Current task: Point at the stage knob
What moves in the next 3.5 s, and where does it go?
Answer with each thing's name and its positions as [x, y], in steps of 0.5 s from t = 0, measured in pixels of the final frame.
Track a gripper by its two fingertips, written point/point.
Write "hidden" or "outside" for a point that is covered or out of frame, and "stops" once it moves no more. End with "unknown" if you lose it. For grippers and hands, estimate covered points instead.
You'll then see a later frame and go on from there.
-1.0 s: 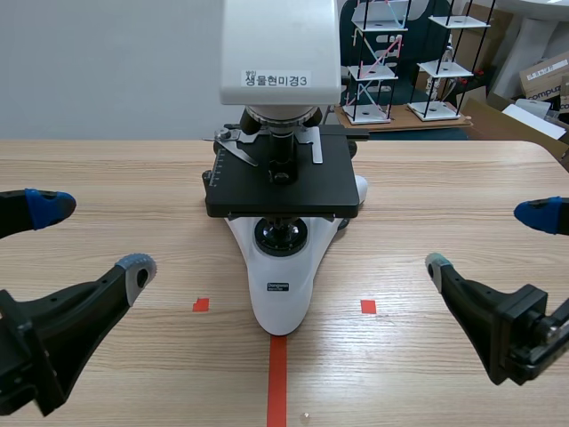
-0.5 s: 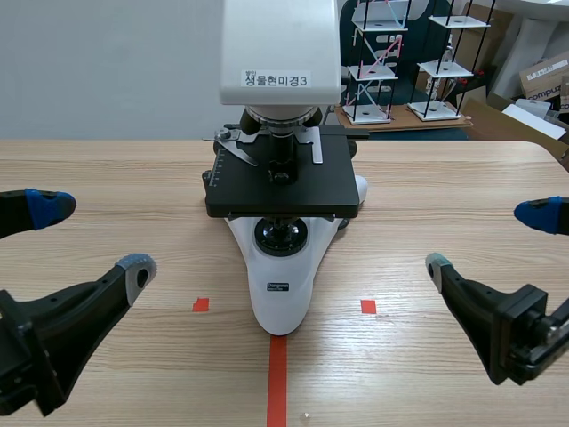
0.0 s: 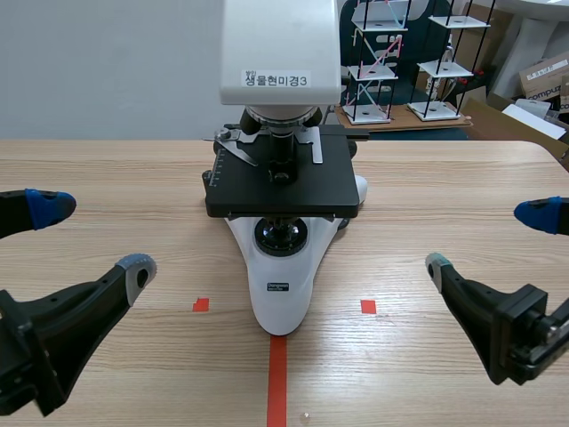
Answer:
robot's right gripper: [446, 265]/[528, 217] [474, 231]/[484, 226] [425, 214]/[425, 214] [385, 206]/[385, 206] stops

